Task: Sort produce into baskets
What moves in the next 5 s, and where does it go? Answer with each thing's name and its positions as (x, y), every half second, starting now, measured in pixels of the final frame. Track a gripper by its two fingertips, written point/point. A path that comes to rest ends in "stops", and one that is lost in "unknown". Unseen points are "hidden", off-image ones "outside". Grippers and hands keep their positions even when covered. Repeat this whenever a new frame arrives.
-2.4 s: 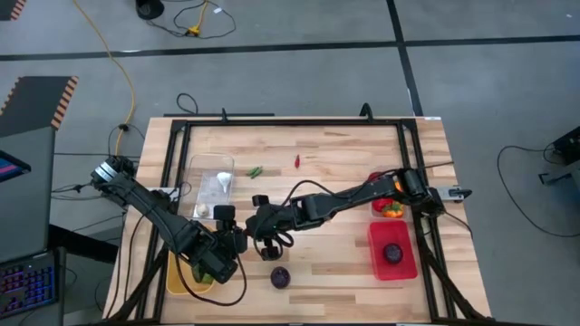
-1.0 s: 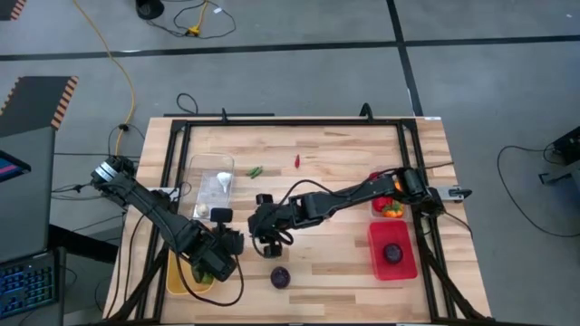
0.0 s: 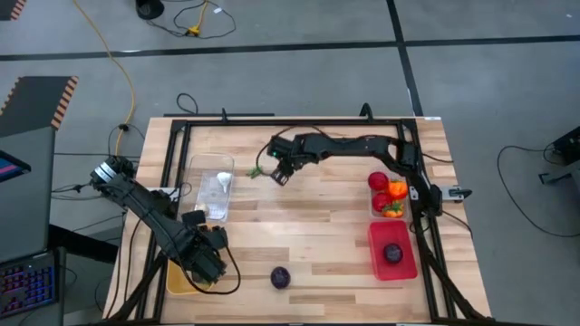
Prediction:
robot's left gripper: (205, 241)/(207, 251) (217, 238)/(218, 249) (218, 238)/(218, 249) (218, 239)/(218, 249) (224, 234)/(225, 244) (236, 224)/(236, 235) (246, 231)/(244, 242) (245, 233)/(244, 241) (246, 233)/(245, 236) (245, 233)/(244, 236) (217, 255)/(216, 258)
robot's right gripper: (282, 170)/(287, 164) (292, 158)/(298, 154) (294, 162)/(300, 158) (299, 166)/(305, 162) (299, 168)/(301, 166) (272, 201)/(272, 199) (249, 232)/(248, 230) (246, 239)/(246, 237) (246, 239)/(246, 236) (247, 240)/(245, 233) (250, 244)/(248, 229)

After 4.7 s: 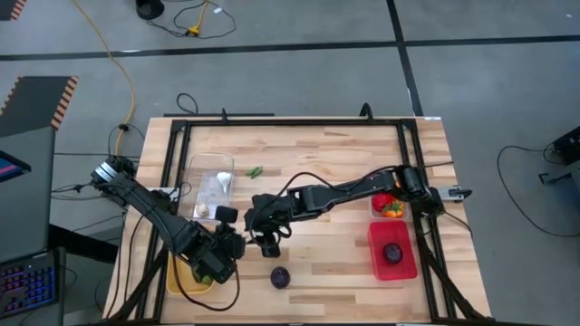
robot's left gripper: (240, 236)/(239, 239) (203, 263)/(203, 266) (201, 247)/(201, 259) (237, 209)/(237, 220) (263, 170)/(264, 180) (262, 168)/(262, 178) (260, 167)/(260, 176) (261, 172)/(261, 174) (274, 178)/(274, 179) (251, 203)/(251, 204) (234, 229)/(234, 231)
robot's right gripper: (248, 243)/(246, 231) (252, 244)/(251, 229) (257, 244)/(256, 229) (279, 230)/(278, 214) (293, 227)/(292, 211) (309, 219)/(308, 203) (311, 218)/(310, 202) (311, 218)/(310, 203) (317, 219)/(316, 203) (320, 225)/(318, 209) (324, 237)/(321, 221)

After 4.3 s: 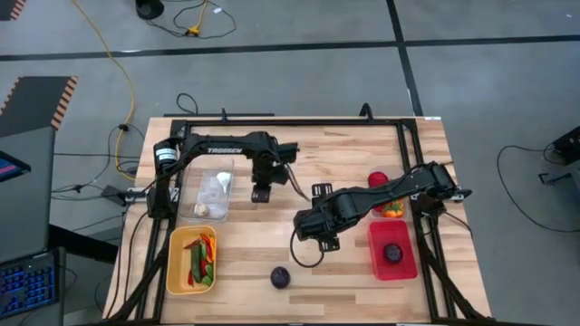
robot's left gripper: (265, 194)/(265, 196) (238, 220)/(238, 222) (226, 245)/(225, 247) (206, 268)/(205, 273) (214, 254)/(211, 266) (244, 220)/(239, 229) (266, 182)/(261, 191) (264, 168)/(261, 176) (261, 166)/(258, 174) (260, 169)/(259, 171) (249, 169)/(248, 170)
robot's right gripper: (320, 223)/(318, 207) (322, 231)/(319, 215) (325, 246)/(323, 230) (321, 252)/(319, 235) (315, 252)/(314, 235) (314, 249)/(313, 232) (314, 251)/(313, 230) (317, 260)/(317, 233) stops

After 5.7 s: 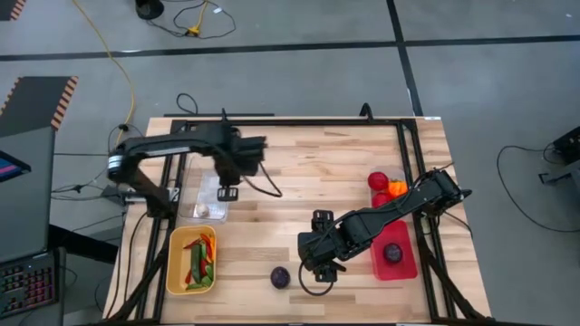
robot's left gripper: (235, 181)/(235, 182) (184, 224)/(184, 226) (179, 240)/(180, 248) (222, 232)/(219, 240) (229, 206)/(227, 213) (222, 195)/(221, 201) (225, 195)/(224, 201) (227, 192)/(227, 198) stops
robot's right gripper: (312, 262)/(312, 235) (307, 265)/(307, 237) (303, 267)/(303, 239) (299, 268)/(299, 240) (298, 267)/(298, 239) (290, 265)/(291, 237) (285, 261)/(287, 233) (281, 271)/(283, 245) (276, 276)/(287, 254) (276, 284)/(291, 265) (272, 283)/(289, 265)

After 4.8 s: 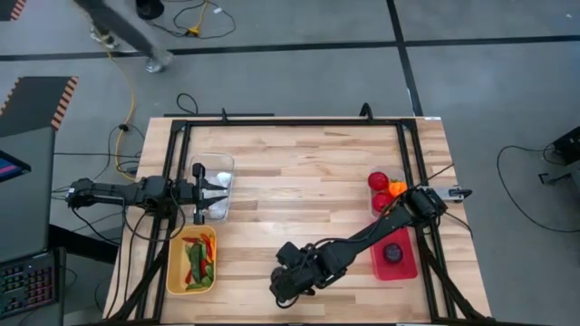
dark purple onion: (280, 277) (274, 286) (269, 291) (270, 290) (267, 290) (265, 293) (270, 290) (272, 290) (275, 288) (310, 269) hidden
robot's right gripper: (274, 283)/(290, 265) (269, 288)/(284, 270) (269, 289)/(284, 270) (269, 296)/(279, 273) (270, 301)/(279, 277) (265, 302)/(274, 279) (262, 300)/(271, 277) (262, 295)/(270, 277) (266, 294)/(272, 278) (309, 264)/(318, 248) (361, 247)/(372, 233)

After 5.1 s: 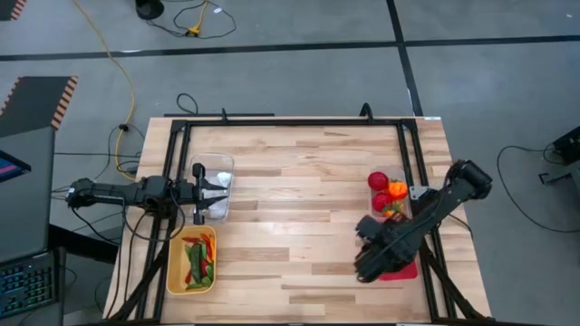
robot's right gripper: (370, 244)/(381, 231) (387, 240)/(400, 224) (381, 252)/(392, 233) (373, 215)/(381, 200) (368, 200)/(370, 195) (364, 197)/(364, 194) (372, 194)/(372, 193) (367, 198)/(367, 197) (363, 200)/(363, 200) (362, 197)/(362, 195) (362, 197)/(362, 195)

